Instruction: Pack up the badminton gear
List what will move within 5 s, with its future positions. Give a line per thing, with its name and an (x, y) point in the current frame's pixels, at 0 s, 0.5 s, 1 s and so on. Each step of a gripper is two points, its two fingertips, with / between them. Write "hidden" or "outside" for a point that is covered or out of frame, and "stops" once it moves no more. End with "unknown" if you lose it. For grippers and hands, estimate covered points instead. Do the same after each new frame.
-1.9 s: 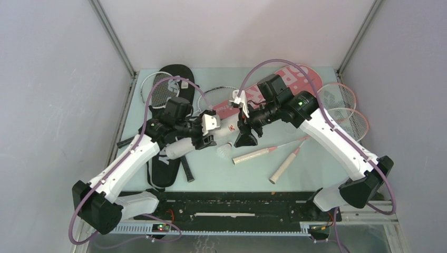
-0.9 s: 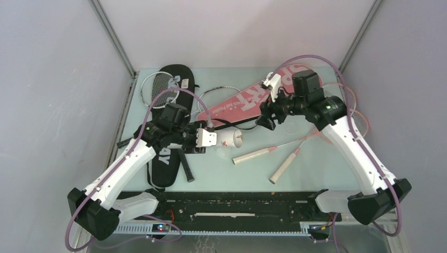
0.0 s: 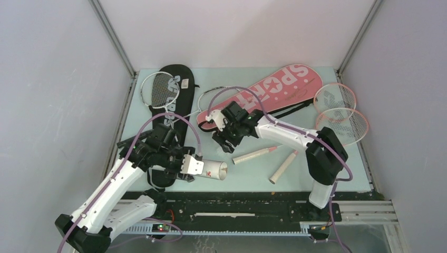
white shuttlecock tube: (187, 166) (187, 166) (188, 166) (193, 156) (200, 144) (204, 140) (205, 141) (205, 143) (206, 145) stops
white shuttlecock: (224, 150) (224, 150) (227, 146) (245, 129) (255, 124) (255, 131) (249, 137) (245, 138) (245, 139) (245, 140) hidden
robot's left gripper: (189, 159)/(186, 174) (189, 159)/(186, 174) (190, 159)/(187, 174) (195, 153)/(192, 168) (203, 138)/(202, 153) (208, 134)/(208, 149) (211, 135)/(211, 150) (213, 137)/(213, 152) (215, 139)/(214, 154) stops
robot's right gripper: (225, 150)/(231, 139) (223, 152)/(228, 144) (231, 144)/(231, 143) (247, 121)/(247, 121) (265, 113)/(265, 113) (261, 127)/(261, 127) (251, 133)/(251, 133) (246, 136)/(248, 131) (247, 138)/(251, 126) (246, 139)/(251, 127) (241, 141)/(246, 129)

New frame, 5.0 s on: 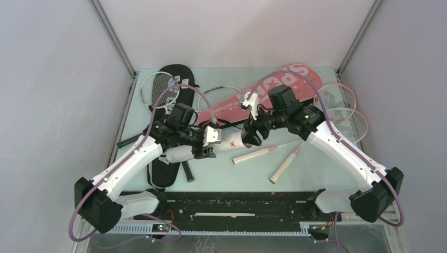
white shuttlecock tube: (207, 147) (206, 145) (199, 154) (193, 163) (193, 166) (193, 166) (195, 161) (197, 154) (200, 146) (203, 147) (205, 148)
white shuttlecock: hidden (219, 138) (219, 138) (219, 138) (219, 138) (218, 137) (231, 133) (248, 129) (259, 134) (254, 139) (250, 143)
robot's left gripper: (217, 141)/(216, 156) (211, 138)/(210, 153) (202, 147)/(198, 162) (196, 156)/(191, 172) (196, 158)/(191, 173) (196, 158)/(192, 173) (196, 157)/(192, 172) (199, 150)/(196, 165) (203, 140)/(201, 155) (207, 139)/(205, 153) (210, 142)/(208, 157)
robot's right gripper: (242, 141)/(246, 129) (249, 128)/(255, 115) (246, 118)/(254, 107) (227, 137)/(232, 126) (225, 141)/(229, 132) (222, 139)/(224, 135) (225, 132)/(225, 132) (250, 115)/(250, 115) (266, 132)/(266, 132) (254, 145)/(254, 145) (247, 144)/(248, 143)

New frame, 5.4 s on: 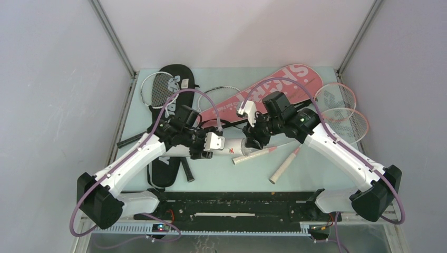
white shuttlecock tube: (207, 148) (207, 149) (207, 148) (209, 147) (208, 145) (208, 142) (207, 141) (207, 140) (207, 139) (206, 136) (206, 134)
robot's left gripper: (212, 143)/(210, 157) (214, 144)/(212, 158) (218, 143)/(216, 158) (219, 142)/(218, 156) (215, 138)/(215, 152) (214, 135)/(213, 150) (213, 135)/(213, 150) (213, 135)/(213, 149) (213, 132)/(213, 147) (212, 126)/(214, 141) (211, 125)/(215, 139)
robot's right gripper: (245, 145)/(248, 138) (245, 145)/(248, 137) (242, 144)/(247, 133) (246, 140)/(253, 125) (272, 120)/(282, 110) (281, 128)/(291, 122) (283, 133)/(290, 128) (285, 133)/(287, 132) (286, 132)/(286, 132) (273, 112)/(273, 112) (262, 112)/(262, 112)

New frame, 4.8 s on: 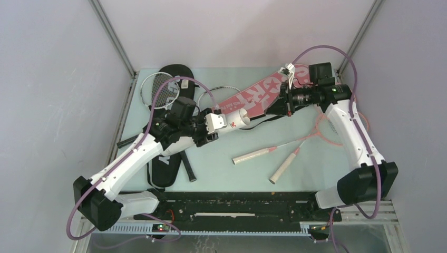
white shuttlecock tube: (205, 133) (207, 134) (207, 135) (207, 136) (207, 137) (207, 138) (208, 138) (208, 139) stops
robot's left gripper: (211, 125)/(214, 139) (212, 125)/(215, 139) (213, 126)/(216, 141) (214, 129)/(216, 143) (215, 130)/(217, 144) (215, 130)/(217, 145) (216, 133)/(217, 148) stops
robot's right gripper: (264, 112)/(264, 112) (254, 121)/(254, 121) (249, 125)/(249, 125) (248, 125)/(248, 125) (247, 127)/(247, 127) (246, 128)/(246, 128) (247, 129)/(247, 129) (248, 132)/(248, 132) (248, 134)/(248, 134) (247, 135)/(247, 135) (245, 138)/(245, 138)

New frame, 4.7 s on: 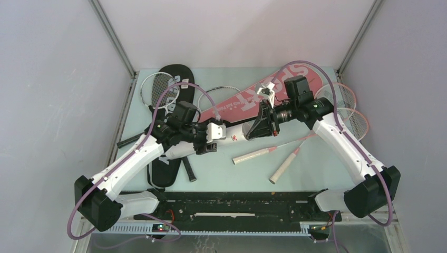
white shuttlecock tube: (208, 142) (207, 143) (207, 146) (209, 148) (211, 145) (210, 144) (209, 145) (198, 140) (181, 140) (193, 137) (206, 133)
robot's left gripper: (216, 135)/(217, 150) (216, 137)/(216, 151) (216, 140)/(216, 155) (219, 142)/(219, 156) (219, 138)/(220, 152) (218, 138)/(220, 151) (217, 139)/(218, 152) (205, 131)/(209, 145) (179, 131)/(184, 145) (196, 132)/(199, 146) (215, 122)/(219, 135)
robot's right gripper: (246, 137)/(246, 137) (245, 138)/(245, 138) (244, 139)/(244, 139) (244, 136)/(244, 134) (247, 134)/(247, 130) (246, 134)/(246, 130) (244, 138)/(244, 133) (261, 123)/(263, 117) (267, 128)/(269, 122) (275, 139)/(279, 133) (294, 136)/(300, 132)

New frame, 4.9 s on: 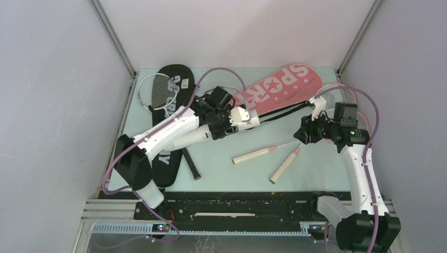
white shuttlecock tube: (212, 132) (167, 137) (150, 143) (150, 145) (154, 148) (152, 147) (151, 147) stops
robot's left gripper: (218, 123)/(222, 136) (164, 130)/(173, 140) (151, 132)/(162, 140) (150, 130)/(165, 140) (174, 102)/(189, 113) (235, 90)/(244, 104) (246, 105)/(253, 118) (246, 107)/(251, 119) (245, 113)/(249, 124) (245, 118)/(245, 118) (242, 104)/(242, 104)
robot's right gripper: (293, 135)/(300, 131) (292, 136)/(299, 133) (292, 137)/(298, 133) (292, 137)/(298, 133) (293, 134)/(300, 131) (307, 130)/(318, 129) (308, 131)/(320, 131) (307, 132)/(319, 132) stops

